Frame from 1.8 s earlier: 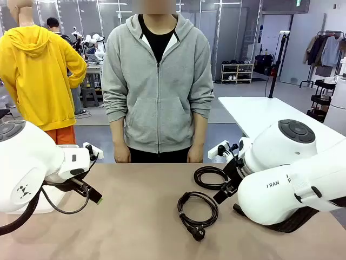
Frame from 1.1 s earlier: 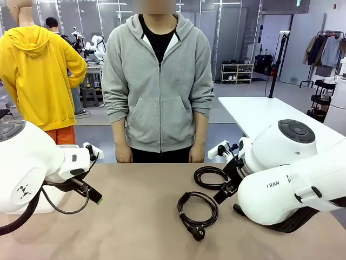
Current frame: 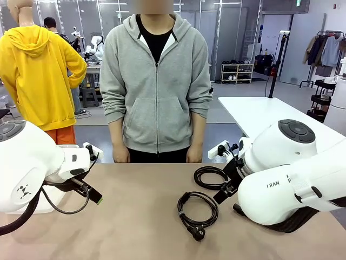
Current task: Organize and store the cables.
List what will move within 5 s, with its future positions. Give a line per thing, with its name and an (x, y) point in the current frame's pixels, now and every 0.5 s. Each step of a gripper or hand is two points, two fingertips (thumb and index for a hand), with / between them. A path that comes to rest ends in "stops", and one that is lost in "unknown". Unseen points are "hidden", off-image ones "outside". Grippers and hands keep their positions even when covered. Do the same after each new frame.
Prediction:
hand on the left: (129, 162)/(125, 166) (129, 162)/(126, 166) (130, 162)/(126, 166) (130, 162)/(126, 166) (130, 162)/(126, 166) (130, 162)/(127, 166) (130, 162)/(127, 166) (132, 162)/(128, 166) (135, 162)/(132, 166) (142, 162)/(139, 167) (146, 159)/(143, 163)
hand on the right: (187, 161)/(190, 165) (188, 161)/(191, 165) (188, 161)/(191, 165) (188, 161)/(191, 165) (188, 161)/(191, 165) (189, 161)/(192, 165) (189, 161)/(192, 165) (190, 161)/(193, 165) (193, 161)/(196, 164) (197, 160)/(201, 163) (214, 170)/(220, 172)
robot's left gripper: (99, 201)/(82, 189) (99, 201)/(82, 189) (99, 201)/(82, 189) (99, 201)/(82, 189) (99, 201)/(82, 189) (98, 198)/(81, 186) (84, 174)/(69, 163) (13, 152)/(6, 143) outside outside outside
robot's right gripper: (235, 187)/(217, 200) (235, 187)/(217, 200) (235, 187)/(217, 200) (235, 187)/(217, 200) (235, 187)/(217, 200) (236, 185)/(218, 198) (255, 162)/(238, 176) (311, 151)/(299, 162) outside stops

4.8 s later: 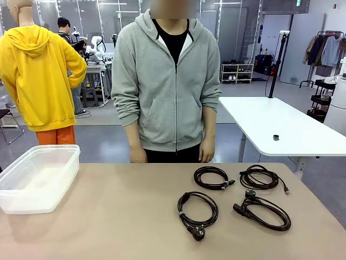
coiled black power cord: (263, 211) (263, 211) (263, 211) (253, 168) (236, 130) (200, 115) (216, 105) (235, 104) (236, 106) hidden (245, 103)
small dark cable tie: (276, 136) (276, 136) (276, 136) (276, 136) (276, 136) (276, 136) (276, 136) (276, 136) (276, 136) (273, 136) (261, 128)
hand on the left: (146, 162)/(143, 166) (147, 155)/(144, 158) (148, 147)/(145, 151) (146, 154)/(143, 157) (153, 154)/(151, 159) (192, 130)/(193, 140) (215, 103)/(216, 112) (239, 103)/(239, 110) (251, 107)/(248, 112) (259, 118)/(259, 121) (261, 126)/(264, 126)
hand on the right: (200, 159)/(203, 162) (235, 187)/(245, 187) (271, 215)/(288, 212) (253, 161)/(262, 166) (230, 115)/(234, 125) (200, 105)/(206, 110) (218, 100)/(223, 104) (231, 99)/(237, 103) outside outside outside

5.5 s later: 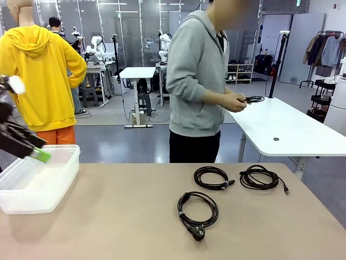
coiled black power cord: (250, 100) (228, 94) (216, 97) (207, 102) (204, 103) (212, 101) (213, 100) (214, 102) (215, 104) (215, 106) (215, 107)
small dark cable tie: (242, 101) (223, 98) (215, 98) (210, 100) (210, 100) (217, 98) (217, 97) stops
hand on the left: (244, 98)/(246, 105) (222, 97)/(226, 101) (213, 97)/(217, 101) (208, 98)/(211, 102) (207, 98)/(210, 102) (214, 96)/(217, 101) (214, 95)/(217, 99) (216, 95)/(219, 98) stops
hand on the right: (240, 96)/(244, 101) (224, 95)/(228, 101) (214, 100)/(216, 106) (206, 106)/(205, 112) (205, 107)/(202, 113) (216, 100)/(210, 107) (216, 93)/(212, 103) (218, 92)/(216, 100) (220, 90)/(220, 97) stops
robot's left gripper: (50, 159)/(47, 145) (120, 184)/(116, 163) (156, 196)/(154, 175) (179, 210)/(178, 188) (182, 206)/(180, 184) (182, 206)/(180, 185) (186, 206)/(179, 185) (193, 197)/(172, 184) (194, 193)/(169, 188) (195, 194)/(169, 189) (195, 197)/(169, 194)

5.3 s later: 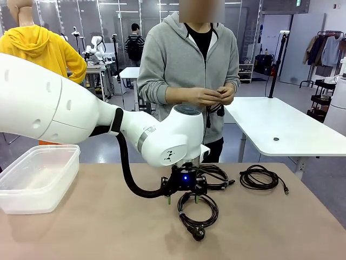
black power cord with light gray tie: (198, 213) (198, 213) (198, 213) (198, 213) (199, 214) (199, 208) (198, 196) (197, 192) (193, 189) (172, 170) (121, 155)
robot's left gripper: (195, 201)/(170, 200) (196, 207)/(171, 209) (195, 211)/(171, 213) (184, 215)/(181, 215) (183, 216)/(181, 217) (185, 214)/(180, 214) (182, 186)/(177, 186) (183, 184)/(178, 184) (181, 184)/(177, 184) (162, 158)/(157, 159) (102, 142)/(98, 143)

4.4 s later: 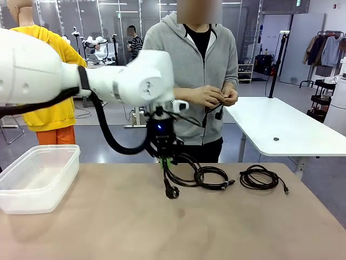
black power cord with light gray tie: (182, 173) (131, 158) (85, 146) (56, 150) (36, 160) (41, 169) (41, 178) (41, 188) stops
coiled black power cord: (214, 109) (213, 111) (213, 113) (214, 112) (213, 109) (212, 107) (212, 107) (214, 106) (217, 107) (214, 116) (209, 123)
small dark cable tie: (223, 99) (222, 99) (220, 99) (219, 97) (221, 96) (221, 94) (223, 95) (225, 97) (223, 97) (214, 112) (205, 125)
hand on the left: (222, 96)/(224, 100) (220, 96)/(222, 101) (218, 95)/(220, 101) (217, 93)/(220, 99) (219, 95)/(223, 99) (220, 93)/(222, 97) (221, 93)/(224, 97) (223, 94)/(225, 97) (216, 100)/(223, 107) (211, 110)/(212, 118) (205, 121)/(201, 127)
hand on the right: (224, 93)/(224, 100) (223, 95)/(223, 101) (221, 95)/(221, 101) (218, 92)/(220, 97) (220, 91)/(223, 97) (221, 91)/(222, 96) (224, 93)/(223, 98) (225, 94)/(226, 99) (225, 94)/(225, 98) (220, 110)/(219, 116) (214, 120)/(216, 128)
robot's left gripper: (168, 166)/(163, 166) (116, 142)/(111, 143) (70, 143)/(65, 143) (36, 143)/(32, 144) (20, 158)/(15, 160) (28, 168)/(24, 170) (34, 171)/(21, 175) (37, 167)/(17, 173) (39, 165)/(13, 173) stops

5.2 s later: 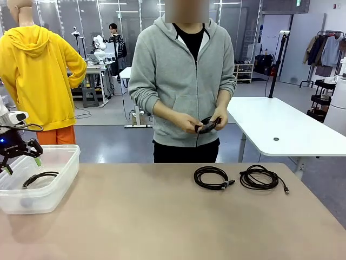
coiled black power cord: (207, 125) (180, 156) (164, 198) (154, 218) (152, 221) stops
small dark cable tie: (200, 129) (170, 148) (142, 193) (130, 213) (129, 216) stops
hand on the left: (202, 124)/(196, 131) (179, 146)/(171, 152) (161, 185)/(164, 188) (158, 200)/(164, 203) (171, 158)/(175, 162) (151, 162)/(147, 167) (145, 163)/(141, 168) (170, 161)/(166, 165) (205, 159)/(201, 163) (237, 157)/(236, 162) (250, 174)/(259, 178)
hand on the right: (212, 120)/(216, 128) (214, 139)/(216, 144) (209, 143)/(210, 148) (206, 141)/(206, 145) (205, 147)/(205, 151) (206, 150)/(207, 154) (212, 150)/(213, 154) (221, 158)/(224, 161) (234, 150)/(235, 154) (241, 144)/(240, 149) (238, 141)/(237, 146)
robot's left gripper: (39, 165)/(13, 173) (42, 158)/(16, 165) (21, 133)/(1, 140) outside outside outside outside (32, 158)/(26, 151) (79, 179)/(70, 166) (105, 202)/(95, 186) (133, 214)/(122, 196)

